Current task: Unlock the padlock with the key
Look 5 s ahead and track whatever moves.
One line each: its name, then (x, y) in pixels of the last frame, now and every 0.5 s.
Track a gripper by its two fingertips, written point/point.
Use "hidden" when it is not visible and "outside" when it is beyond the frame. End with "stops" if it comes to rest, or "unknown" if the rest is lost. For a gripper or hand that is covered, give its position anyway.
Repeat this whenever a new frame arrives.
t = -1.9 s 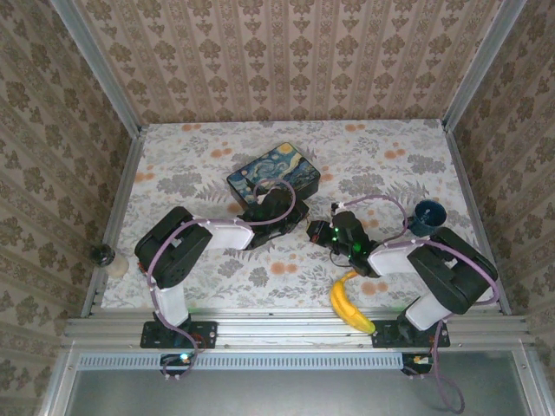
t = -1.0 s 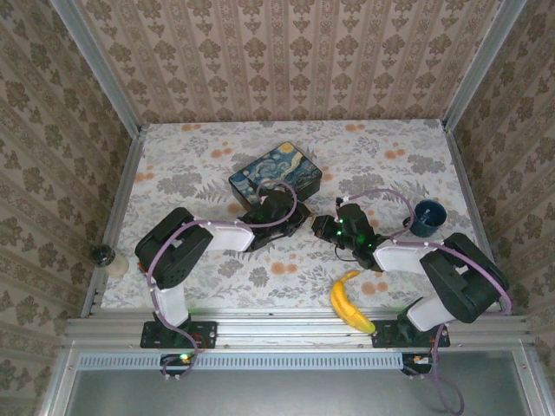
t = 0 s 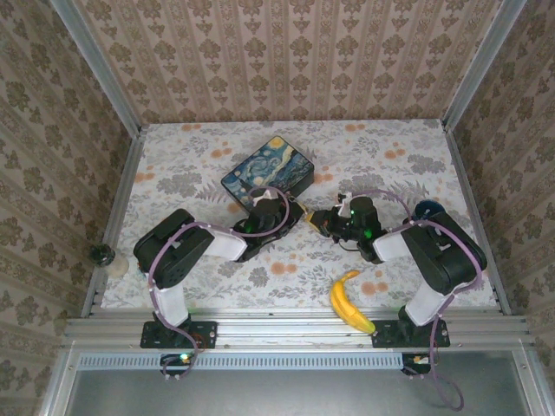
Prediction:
small key: (306, 213) (319, 213) hidden hidden hidden hidden hidden hidden hidden hidden hidden
robot's left gripper: (303, 210)/(303, 209) (296, 224)/(297, 223) (286, 238)/(301, 230) (281, 233)/(298, 229) (284, 223)/(303, 218) (284, 225)/(298, 221) (283, 226)/(293, 222) (285, 225)/(292, 223) (297, 223)/(304, 220) (305, 221)/(310, 216) (306, 221)/(318, 211)
robot's right gripper: (308, 217)/(308, 218) (321, 215)/(321, 216) (337, 225)/(338, 226) (340, 227)/(340, 227) (339, 229)/(339, 229) (338, 228)/(338, 228) (336, 229)/(336, 229) (335, 231)/(335, 231) (328, 236)/(329, 236) (324, 232)/(325, 232) (338, 228)/(339, 228)

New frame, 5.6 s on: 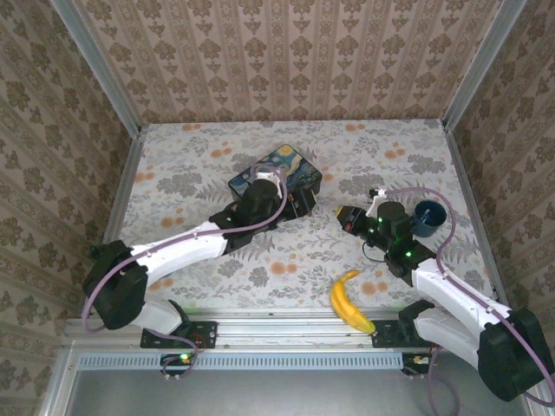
small key: (335, 210) (330, 206) (326, 202) (323, 202) (321, 207) (321, 209) (321, 210) (320, 213) (325, 214) (344, 217) (359, 222)
robot's left gripper: (298, 201)/(313, 197) (317, 203)/(325, 204) (323, 199)/(325, 199) (321, 201)/(321, 201) (320, 208)/(321, 208) (321, 207)/(321, 207) (321, 206)/(321, 206) (322, 207)/(322, 207) (313, 189)/(320, 193) (296, 198)/(318, 198) (294, 210)/(318, 207)
robot's right gripper: (338, 210)/(338, 210) (330, 202)/(330, 202) (328, 201)/(329, 202) (326, 199)/(329, 201) (323, 206)/(325, 206) (322, 211)/(323, 210) (322, 213)/(323, 212) (320, 214)/(320, 214) (325, 216)/(325, 216) (348, 222)/(348, 222) (364, 228)/(365, 228)

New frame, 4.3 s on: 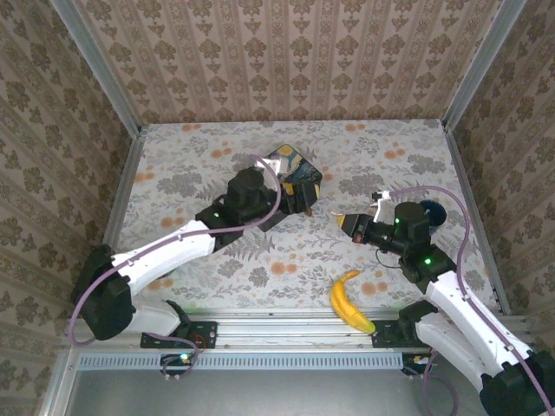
small key: (335, 214) (357, 220) (361, 225) (359, 228) (359, 226) stops
robot's left gripper: (299, 187)/(317, 189) (295, 207)/(320, 207) (292, 212)/(315, 206) (271, 218)/(293, 210) (274, 216)/(294, 209) (274, 215)/(292, 209) (269, 227)/(283, 224) (270, 219)/(286, 216) (278, 218)/(291, 217) (276, 220)/(289, 219) (277, 221)/(286, 219)
robot's right gripper: (338, 219)/(339, 219) (361, 225)/(361, 226) (365, 230)/(365, 230) (361, 232)/(361, 233) stops

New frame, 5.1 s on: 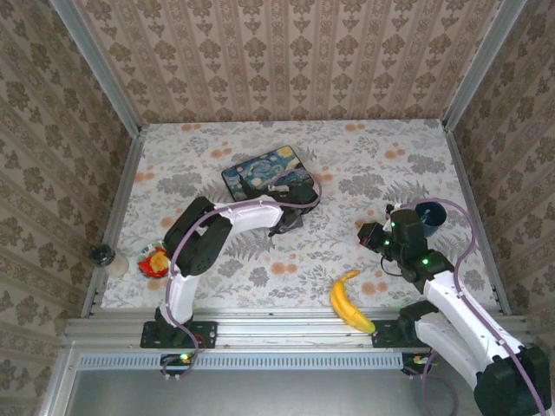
Starry Night tin box: (268, 179) (273, 181) (277, 184) stops
small key: (357, 224) hidden hidden (323, 233) (316, 231) (316, 227) (316, 226) (317, 224) stops
robot's left gripper: (278, 221)/(286, 219) (283, 221)/(291, 219) (301, 224)/(307, 220) (305, 224)/(310, 219) (306, 221)/(311, 216) (307, 219)/(312, 214) stops
robot's right gripper: (360, 229)/(361, 230) (357, 235)/(357, 235) (338, 240)/(338, 240) (327, 240)/(328, 240) (320, 235)/(320, 235) (318, 231)/(319, 231) (318, 230)/(319, 230) (320, 229)/(321, 229) stops

